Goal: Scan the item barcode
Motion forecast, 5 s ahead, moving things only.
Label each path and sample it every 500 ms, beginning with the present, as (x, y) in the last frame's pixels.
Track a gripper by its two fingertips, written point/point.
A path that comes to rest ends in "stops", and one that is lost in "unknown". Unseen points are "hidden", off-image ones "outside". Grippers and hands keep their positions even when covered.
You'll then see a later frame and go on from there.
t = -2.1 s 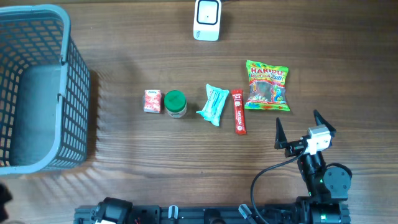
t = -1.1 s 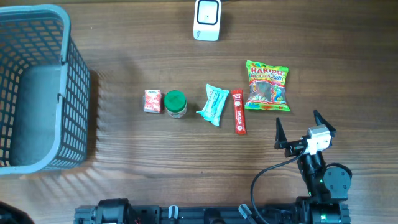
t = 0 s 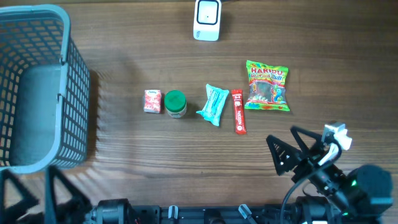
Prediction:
Haribo candy bag: (267, 86) (267, 86) (267, 86) (267, 86) (263, 87) (246, 91) (227, 96) (204, 95) (211, 63) (218, 31) (219, 11)
robot's left gripper: (10, 164)/(53, 159) (85, 120)/(118, 116) (101, 123)/(130, 119) (106, 129)/(134, 123) (108, 132)/(136, 126) (111, 138)/(138, 130) stops
robot's right gripper: (270, 137)/(292, 129) (271, 111)/(295, 115) (250, 85)/(279, 91) (250, 78)/(278, 82) (252, 90)/(274, 92) (260, 89)/(261, 89) (218, 100)/(219, 101) (196, 105)/(196, 106) (211, 101)/(212, 101) (223, 23)/(224, 23) (218, 3)/(219, 3)

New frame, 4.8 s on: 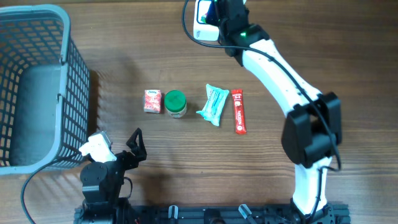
Haribo candy bag: (223, 11) (219, 10) (267, 7) (352, 32) (389, 89) (387, 91) stops
robot's right gripper: (221, 3)/(223, 3) outside (241, 2)/(242, 2) outside (392, 68)/outside (336, 36)/(358, 58) (222, 53)/(251, 60) (205, 81)/(231, 89) (209, 93)/(230, 100) (204, 94)/(221, 100) (208, 100)/(220, 103)

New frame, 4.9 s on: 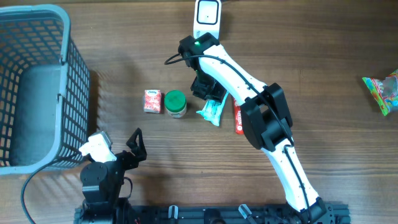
teal wipes packet: (213, 105) (210, 97) (206, 89) (202, 82) (184, 64) (185, 52) (197, 33) (201, 23) (205, 12) (264, 35) (354, 68)
robot's right gripper: (207, 99)/(220, 103) (212, 103)/(213, 103) (204, 94)/(205, 95) (200, 76)/(201, 77) (181, 55)/(181, 55) (179, 49)/(179, 50) (203, 14)/(205, 14) outside (205, 6)/(206, 6) (287, 11)/(288, 11) (360, 62)/(362, 63)

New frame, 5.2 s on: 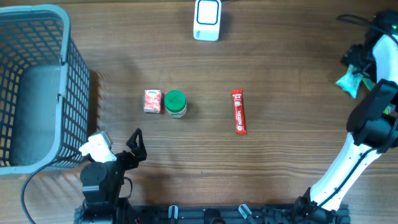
small jar with green lid: (175, 104) (175, 104) (175, 104) (175, 104) (175, 104) (179, 104) (198, 99) (217, 95) (212, 98) (208, 101) (193, 106)
robot's right gripper: (349, 65)/(374, 79) (263, 45)/(287, 62) (184, 78)/(207, 102) (181, 84)/(193, 111) (171, 90)/(183, 115) (172, 100)/(182, 115) (198, 100)/(217, 104) (200, 96)/(228, 97) (201, 99)/(218, 98) (199, 105)/(217, 104) (180, 108)/(199, 112)

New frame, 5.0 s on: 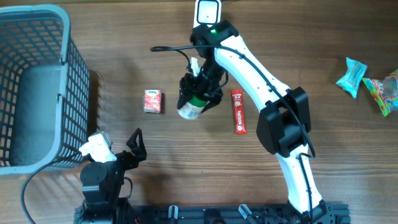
Haribo candy bag: (386, 92) (386, 92) (386, 92) (386, 92) (386, 92) (386, 92) (386, 92) (387, 93) (395, 97) stops
teal wipes packet: (352, 77) (352, 77) (352, 77) (352, 77) (352, 77) (352, 77) (352, 77) (355, 80) (370, 90) (374, 93) (374, 93)
small jar with green lid: (193, 106) (190, 92) (194, 34) hidden hidden hidden hidden (330, 44) (353, 68) (365, 70) (365, 70)
robot's right gripper: (180, 108)/(199, 112) (177, 98)/(194, 102) (186, 28)/(201, 32) outside outside outside (279, 10)/(301, 6) (316, 51)/(334, 57) (350, 64)/(374, 80) (319, 19)/(351, 34) (221, 98)/(252, 92)

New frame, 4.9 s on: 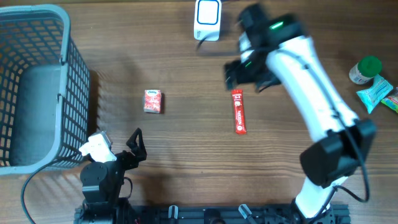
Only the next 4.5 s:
red Nescafe stick sachet: (239, 111) (239, 111) (226, 117) (212, 122) (199, 128) (201, 125) (218, 119) stops
robot's right gripper: (229, 88)/(261, 85) (229, 115)/(253, 109) (227, 114)/(248, 108) (232, 113)/(233, 113) (196, 127)/(196, 127) (188, 125)/(189, 125) (204, 106)/(231, 110) (209, 112)/(239, 107) (208, 114)/(225, 113) (218, 124)/(218, 124)

